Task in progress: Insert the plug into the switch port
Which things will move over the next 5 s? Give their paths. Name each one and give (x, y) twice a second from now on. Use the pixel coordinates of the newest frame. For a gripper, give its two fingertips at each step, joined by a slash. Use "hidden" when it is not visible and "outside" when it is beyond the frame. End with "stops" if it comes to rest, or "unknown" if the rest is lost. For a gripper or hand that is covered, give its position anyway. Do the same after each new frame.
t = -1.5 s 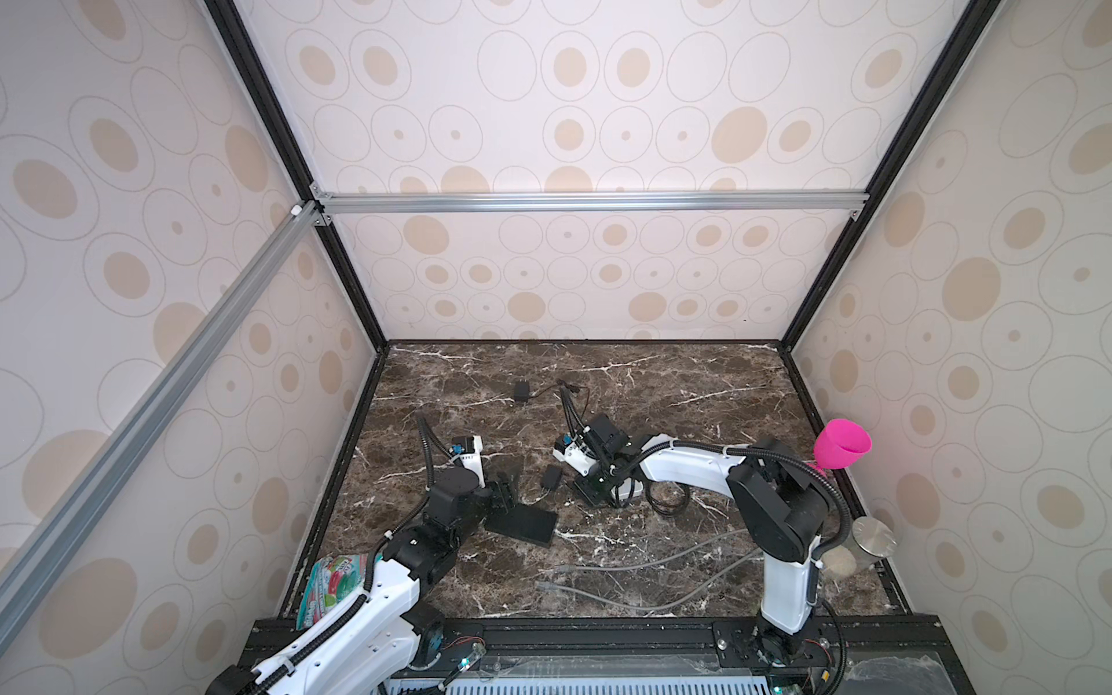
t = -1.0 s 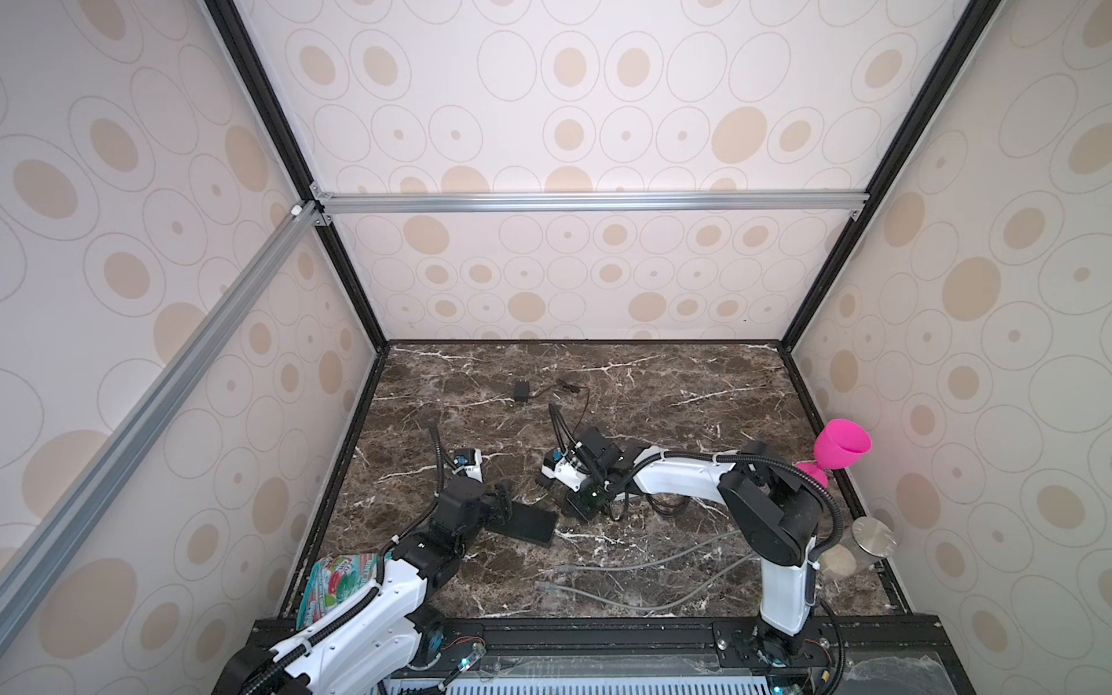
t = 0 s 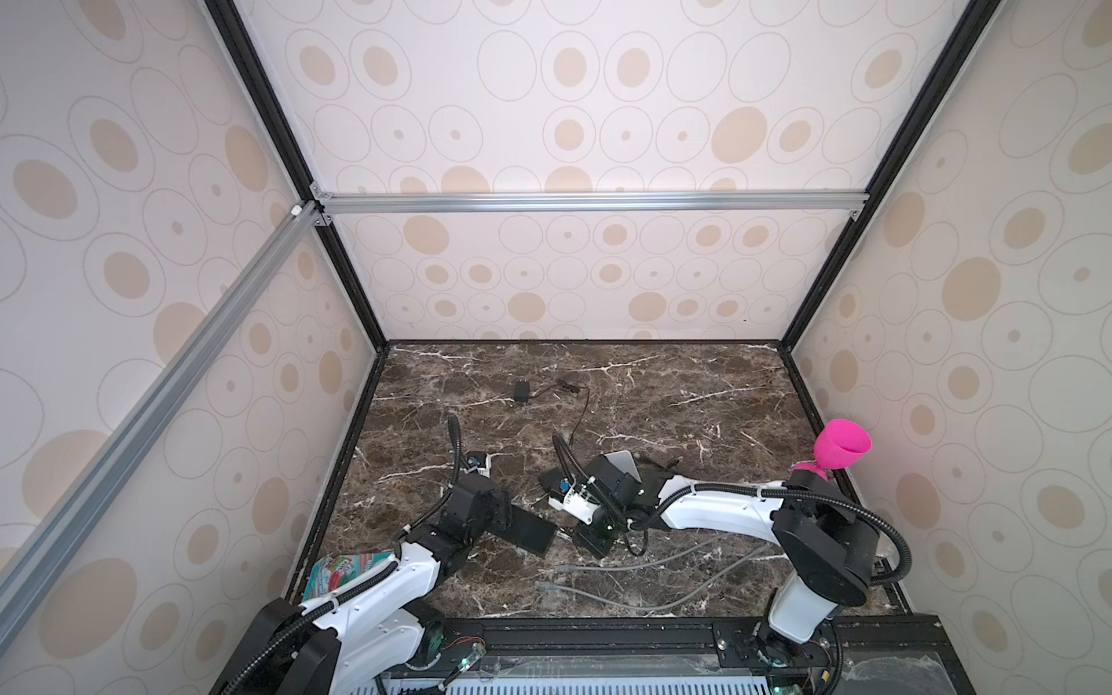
right gripper: (589, 556)/(575, 540) (581, 561)/(569, 546) (574, 565)/(563, 551) (570, 565)/(561, 554) (569, 564)/(560, 553) (567, 562)/(559, 552) (566, 561)/(558, 550) (565, 558)/(556, 548) (561, 556)/(553, 545) stops

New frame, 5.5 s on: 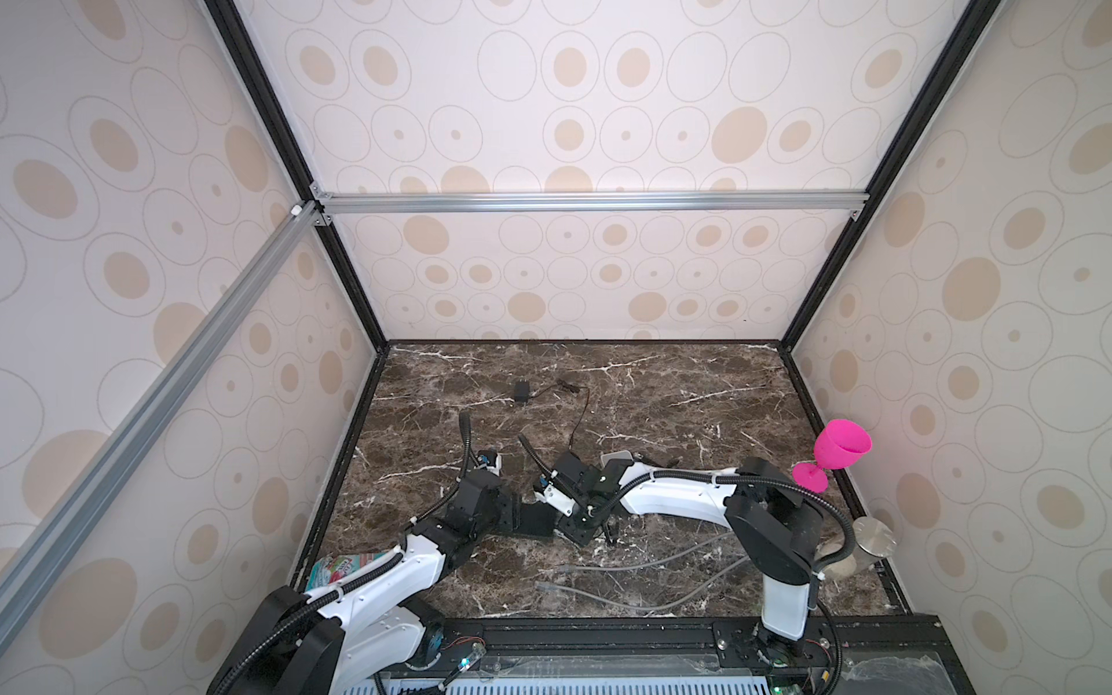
black network switch: (521, 518) (521, 518) (521, 518) (521, 518) (521, 518) (520, 514) (515, 505) (509, 499) stops
black power adapter with cord: (556, 483) (556, 483) (556, 483) (554, 484) (541, 478) (510, 463) (481, 460) (464, 456) (453, 452) stops
left gripper: (504, 530)/(511, 504) (517, 522)/(525, 496) (548, 507)/(558, 481) (561, 501)/(570, 476) (547, 495)/(555, 470) (517, 478)/(522, 453) (491, 473)/(492, 448) (474, 467)/(473, 443) (465, 462)/(459, 439) (461, 462)/(454, 439) (480, 489)/(484, 462)
right gripper: (568, 542)/(559, 532) (611, 556)/(598, 540) (659, 582)/(648, 565) (680, 595)/(668, 578) (678, 597)/(665, 579) (676, 598)/(664, 581) (674, 600)/(662, 583) (674, 601)/(662, 584) (674, 601)/(662, 584) (670, 601)/(658, 583) (642, 596)/(631, 579)

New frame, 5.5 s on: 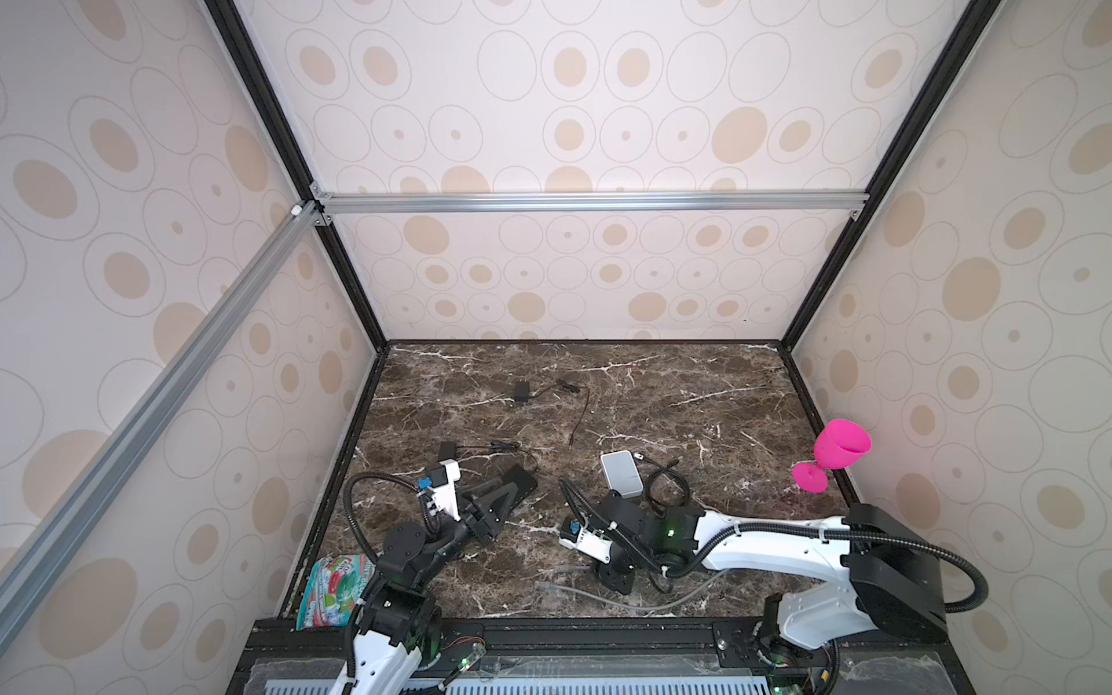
gray ethernet cable: (672, 554) (672, 554) (672, 554) (676, 558) (688, 557) (699, 557) (703, 559) (701, 560) (705, 562) (710, 562) (702, 557)
left gripper: (500, 518)/(516, 487) (504, 516)/(520, 488) (506, 516)/(521, 488) (506, 514)/(521, 488) (503, 513)/(517, 486) (499, 513)/(512, 484) (494, 513)/(501, 481) (493, 513)/(496, 484) (501, 509)/(499, 478) (509, 502)/(502, 471) (505, 500)/(498, 468)
right gripper: (612, 591)/(601, 575) (589, 579)/(579, 565) (582, 579)/(573, 565) (577, 579)/(572, 570) (602, 571)/(595, 562) (623, 567)/(615, 558) (628, 575)/(619, 567) (623, 577)/(615, 569) (629, 580)/(620, 572) (635, 582)/(627, 573) (618, 567)/(610, 558)

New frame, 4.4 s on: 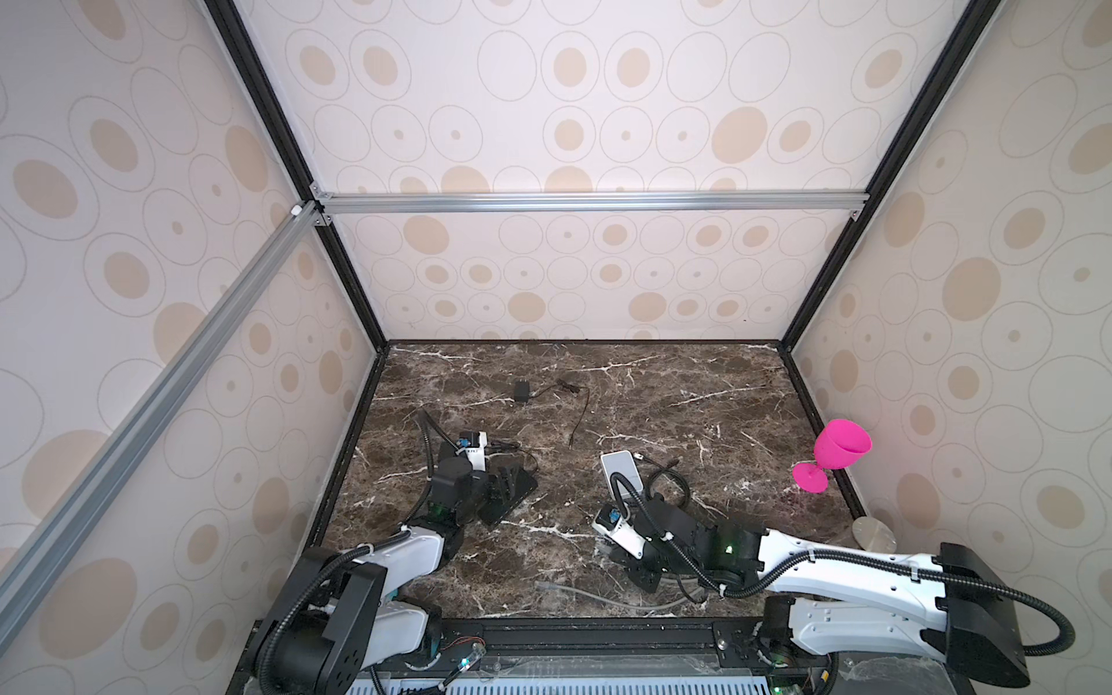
black network switch: (504, 495) (504, 495) (504, 495) (504, 495) (505, 496) (509, 503) (520, 510) stops
gray ethernet cable: (711, 563) (703, 557) (697, 553) (697, 553) (698, 553) (697, 553) (694, 553) (689, 551) (684, 549) stops
left gripper: (509, 502)/(502, 471) (506, 500)/(499, 469) (506, 499)/(499, 468) (513, 497)/(504, 471) (519, 495)/(506, 473) (518, 508)/(506, 485) (526, 514)/(511, 494) stops
right gripper: (638, 584)/(629, 575) (621, 569)/(612, 560) (608, 560)/(600, 551) (607, 558)/(600, 549) (610, 558)/(603, 549) (609, 559)/(602, 550) (605, 559)/(598, 551) (594, 554)/(587, 546) (581, 546)/(575, 538) (572, 537)/(565, 528) (572, 534)/(565, 526)

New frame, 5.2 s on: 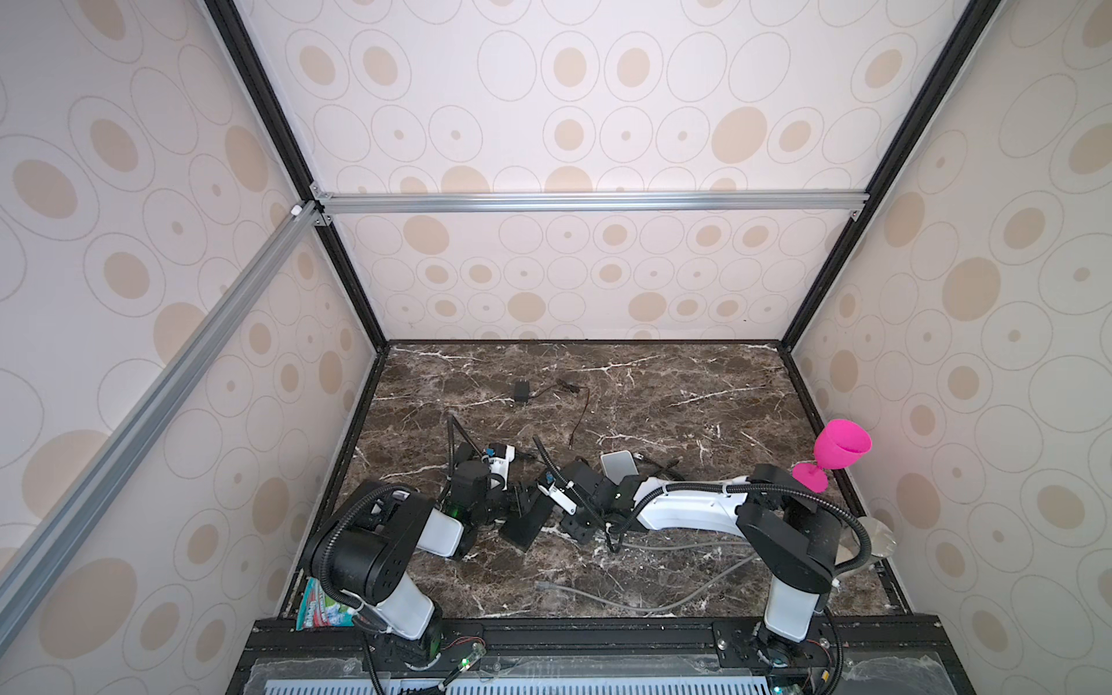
gray ethernet cable: (679, 547) (679, 547) (679, 547) (679, 547) (678, 544) (677, 539) (675, 534) (675, 528) (677, 520) stops
right gripper: (572, 533)/(565, 525) (570, 533)/(563, 525) (570, 533)/(563, 525) (569, 533)/(562, 524) (567, 530)/(560, 521) (564, 523)/(557, 515) (561, 514)/(554, 505) (563, 508)/(557, 499) (565, 510)/(559, 502) (566, 505)/(559, 496) (572, 511)/(566, 503)

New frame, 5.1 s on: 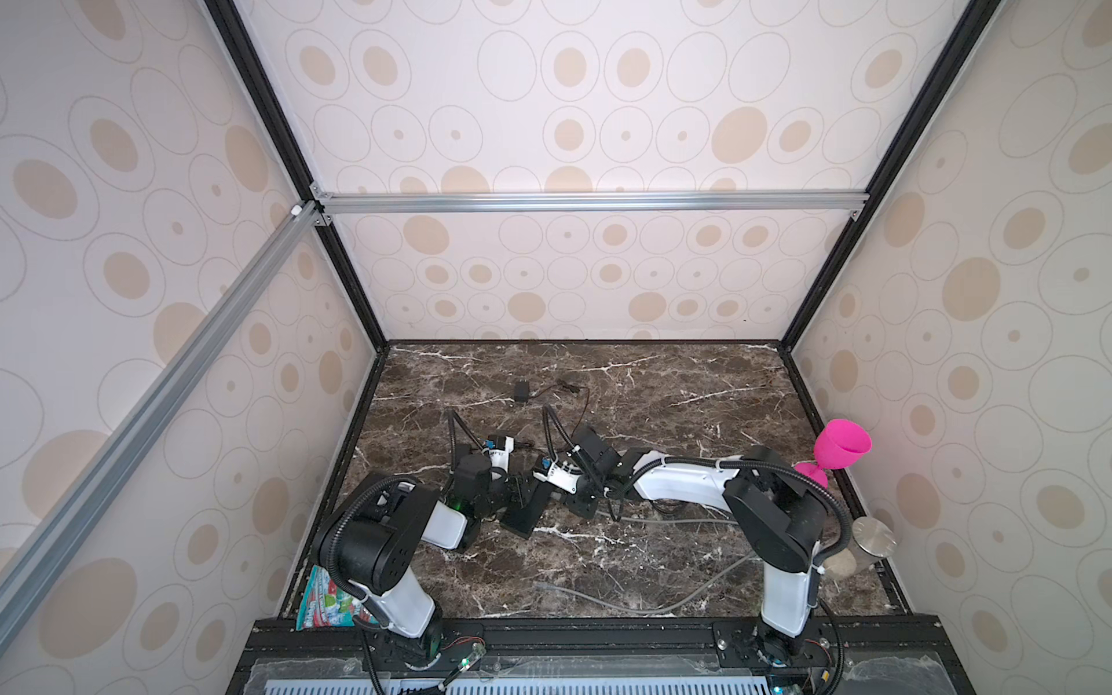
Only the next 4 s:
black network switch: (528, 502) (546, 505) (554, 506) stops
black power adapter with cord: (464, 455) (478, 454) (484, 453) stops
gray ethernet cable: (681, 521) (693, 526) stops
left gripper: (523, 506)/(520, 487) (540, 521)/(533, 500) (547, 544)/(533, 524) (555, 548)/(535, 533) (559, 541)/(538, 529) stops
right gripper: (573, 513)/(566, 504) (589, 521)/(583, 513) (597, 524)/(590, 515) (598, 523)/(591, 514) (600, 523)/(594, 514) (603, 517)/(596, 508) (594, 506)/(587, 497) stops

